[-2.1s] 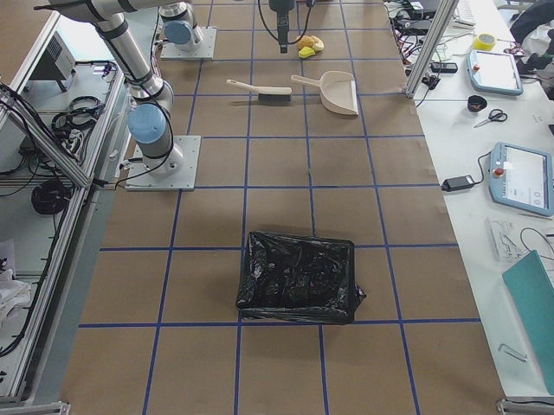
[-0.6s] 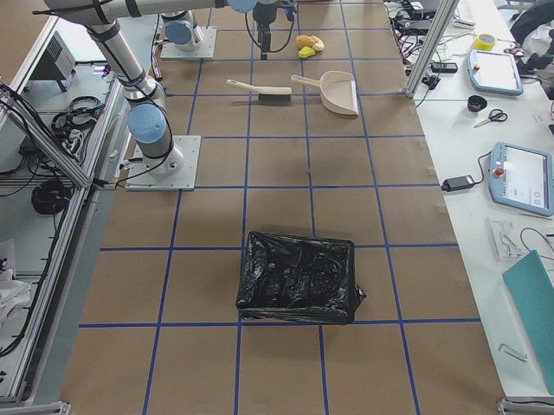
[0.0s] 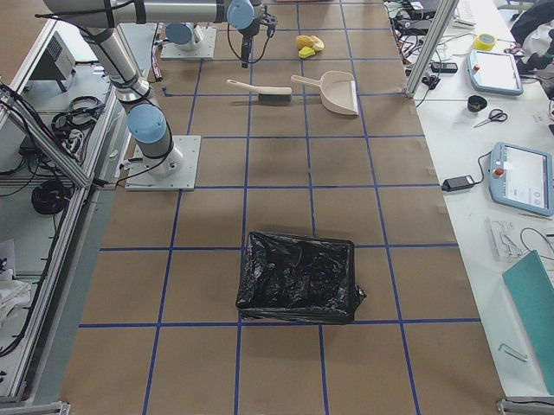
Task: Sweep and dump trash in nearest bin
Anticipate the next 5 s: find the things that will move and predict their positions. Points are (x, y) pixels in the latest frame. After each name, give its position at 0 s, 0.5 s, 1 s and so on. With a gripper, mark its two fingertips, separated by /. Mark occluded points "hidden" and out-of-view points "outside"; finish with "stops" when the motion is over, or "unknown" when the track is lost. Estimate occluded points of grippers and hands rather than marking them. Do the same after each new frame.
beige dustpan: (335, 91) (335, 91) (335, 91) (335, 91) (335, 91) (335, 91) (335, 91) (335, 91) (335, 91) (335, 91) (342, 76)
robot's left gripper: outside outside outside outside (321, 22)/(322, 32) (321, 48)/(321, 60) (315, 64)/(314, 77) (308, 74)/(305, 86) (302, 77)/(299, 88) (300, 80)/(297, 88) (301, 81)/(299, 86)
robot's right gripper: (248, 55)/(244, 68) (245, 59)/(241, 72) (243, 63)/(238, 76) (239, 72)/(236, 83) (235, 81)/(233, 91) stops

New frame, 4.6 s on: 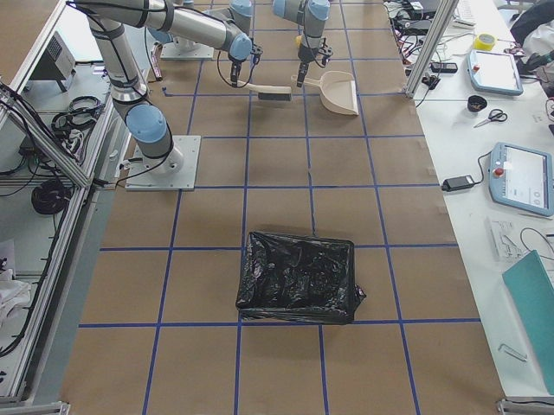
beige hand brush with dark bristles: (266, 91) (267, 90) (268, 89) (275, 84) (288, 72) (300, 61) (298, 55) (290, 52) (285, 48) (288, 48) (294, 42)
beige dustpan: (335, 91) (344, 72) (354, 52) (351, 36) (334, 23) (318, 10) (314, 10) (315, 17) (316, 22) stops
robot's left gripper: (300, 81)/(298, 88) (302, 80)/(301, 84) (318, 52)/(316, 56) (321, 8)/(318, 11) outside outside outside outside outside stops
robot's right gripper: (235, 85)/(234, 88) (235, 84)/(233, 87) (235, 83)/(234, 86) (247, 73)/(244, 76) (265, 56)/(262, 59) (279, 45)/(276, 47) (275, 40)/(272, 42) (275, 33)/(271, 34) (270, 32)/(265, 33) (268, 32)/(264, 34) (271, 31)/(268, 33)

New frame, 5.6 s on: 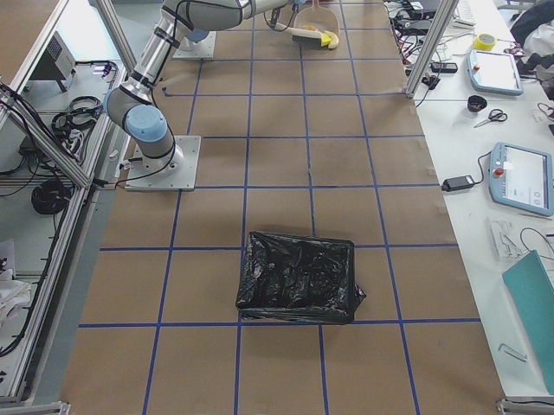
beige hand brush with dark bristles: (302, 35) (298, 26) (301, 23) (315, 31) (329, 39) (321, 37) (310, 34) (311, 34) (312, 35) (312, 37) (303, 57)
yellow sponge piece: (324, 39) (323, 34) (323, 31) (323, 31) (323, 30) (320, 28) stops
robot's right gripper: (273, 27)/(272, 31) (271, 27)/(272, 31) (267, 19)/(269, 23) (288, 24)/(288, 28) (302, 32)/(301, 36) (296, 33)/(296, 37) (281, 29)/(282, 33) (275, 25)/(276, 29) (276, 22)/(277, 26) (283, 34)/(284, 37) (271, 52)/(272, 55)

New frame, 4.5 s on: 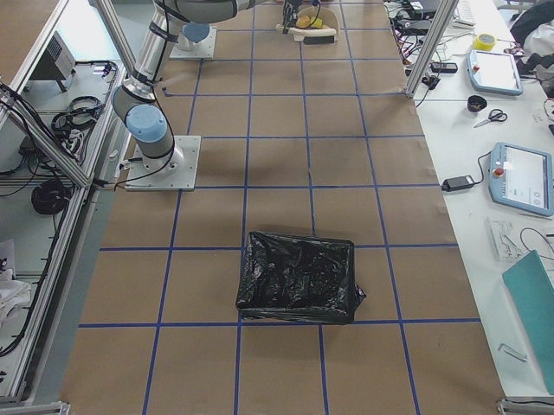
beige hand brush with dark bristles: (313, 35) (304, 56) (296, 74) (289, 92) (282, 111) (280, 121) (280, 126) (280, 111) (280, 96) (279, 89) (277, 88)
robot's left gripper: (317, 1)/(311, 0) (317, 4)/(311, 4) outside outside outside outside outside outside outside outside outside
robot's right gripper: (283, 33)/(284, 36) (272, 50)/(273, 54) (259, 77)/(260, 81) (252, 90)/(252, 94) (245, 107)/(245, 111) (245, 118)/(245, 122) (244, 124)/(244, 128) (244, 121)/(244, 125) (244, 98)/(244, 102) (247, 84)/(248, 87) (246, 83)/(246, 86)

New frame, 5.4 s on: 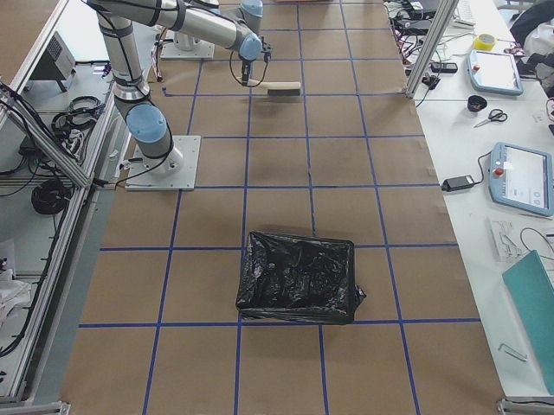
beige dustpan: hidden hidden hidden hidden hidden hidden hidden hidden (344, 51) (343, 74) (340, 82)
robot's left gripper: outside outside outside outside outside outside outside (313, 13)/(311, 17) (308, 40)/(307, 44) (308, 62)/(307, 66) (304, 73)/(303, 78)
robot's right gripper: (244, 83)/(244, 87) (243, 82)/(242, 85) (242, 82)/(242, 86) (241, 83)/(240, 87) (242, 79)/(240, 88) (247, 72)/(246, 84) (261, 55)/(261, 68) (275, 41)/(278, 55) (287, 44)/(291, 60) (293, 42)/(297, 58) (293, 42)/(298, 58)

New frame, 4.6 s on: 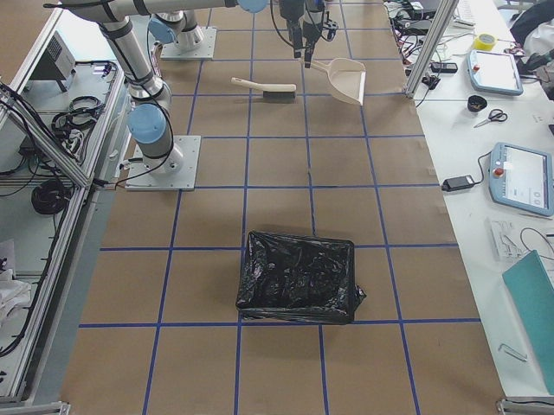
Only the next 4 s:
beige dustpan: (343, 79) (339, 83) (336, 87) (333, 90) stops
robot's left gripper: (307, 66)/(306, 70) (303, 74)/(302, 78) (301, 76)/(300, 80) (299, 77)/(298, 82) (297, 79)/(296, 84) (298, 70)/(298, 81) (310, 43)/(313, 54) (315, 3)/(318, 12) outside

